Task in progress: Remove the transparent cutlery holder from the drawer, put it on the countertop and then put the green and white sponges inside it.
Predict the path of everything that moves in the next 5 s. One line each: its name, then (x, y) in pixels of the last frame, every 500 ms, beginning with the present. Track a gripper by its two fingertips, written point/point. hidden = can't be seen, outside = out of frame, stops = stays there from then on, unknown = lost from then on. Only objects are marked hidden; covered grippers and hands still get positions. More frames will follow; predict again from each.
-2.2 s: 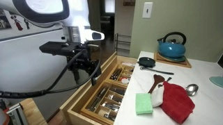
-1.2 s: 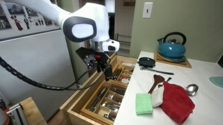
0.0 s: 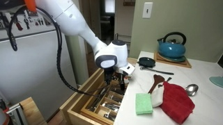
transparent cutlery holder: (120, 90) (120, 90) (120, 90) (120, 90) (119, 90) (117, 83) (110, 76) (100, 71) (102, 73) (106, 73) (115, 75)
gripper: (122, 89)/(120, 80) (121, 92)/(120, 86) (121, 92)/(121, 91) (122, 92)/(122, 91) (119, 90)/(120, 89) (115, 86)/(115, 86) (108, 73)/(108, 72) (101, 75)/(101, 74) (103, 77)/(103, 76) (109, 75)/(108, 74) (121, 77)/(120, 76)

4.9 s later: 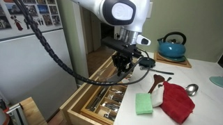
transparent cutlery holder: (113, 74) (124, 79) (131, 80) (134, 80) stops
green sponge: (144, 103) (144, 103) (144, 103) (144, 103) (144, 103) (144, 103) (144, 103) (144, 103) (143, 103) (143, 102) (139, 100)
white sponge: (158, 96) (158, 96) (158, 96) (158, 96) (158, 96) (158, 96) (158, 96) (158, 96) (157, 96) (157, 96) (153, 97)
gripper: (120, 76)/(119, 76) (130, 80)/(129, 79) (138, 81)/(137, 80) (140, 81)/(138, 80) (142, 81)/(140, 80) (150, 77)/(138, 73) (152, 75)/(139, 70) (161, 79)/(144, 71) (169, 94)/(148, 83) (161, 102)/(143, 90) (156, 106)/(142, 96)

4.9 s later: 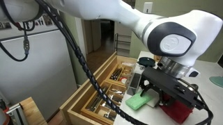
green sponge: (139, 100) (139, 100) (139, 100) (141, 99) (143, 99) (145, 97) (149, 88) (143, 76) (139, 77) (135, 81) (133, 82)
gripper: (155, 106)/(142, 96) (156, 112)/(138, 97) (148, 114)/(135, 102) (145, 111)/(135, 100) (144, 107)/(142, 105) (151, 101)/(150, 101) (156, 89)/(156, 89) (150, 75)/(149, 74) (144, 74)/(144, 74) (144, 77)/(141, 77) (156, 77)/(141, 73)

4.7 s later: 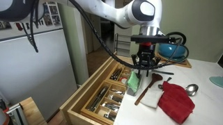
white sponge: (152, 97) (152, 97) (152, 97) (151, 97) (149, 97) (148, 97) (149, 95) (155, 87) (154, 76) (152, 73) (149, 70)
gripper: (147, 76)/(140, 75) (160, 80)/(142, 74) (161, 92)/(143, 80) (159, 101)/(143, 87) (158, 102)/(146, 92) (156, 102)/(150, 97) (154, 100)/(153, 100) (163, 89)/(163, 89) (163, 70)/(162, 70) (155, 66)/(154, 67) (155, 65)/(154, 65)

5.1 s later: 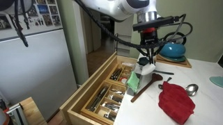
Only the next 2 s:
white sponge: (148, 69) (143, 69) (139, 76) stops
gripper: (152, 64)/(152, 64) (147, 63)/(146, 64) (142, 70)/(141, 70) (142, 73)/(140, 74) (148, 64)/(136, 67)

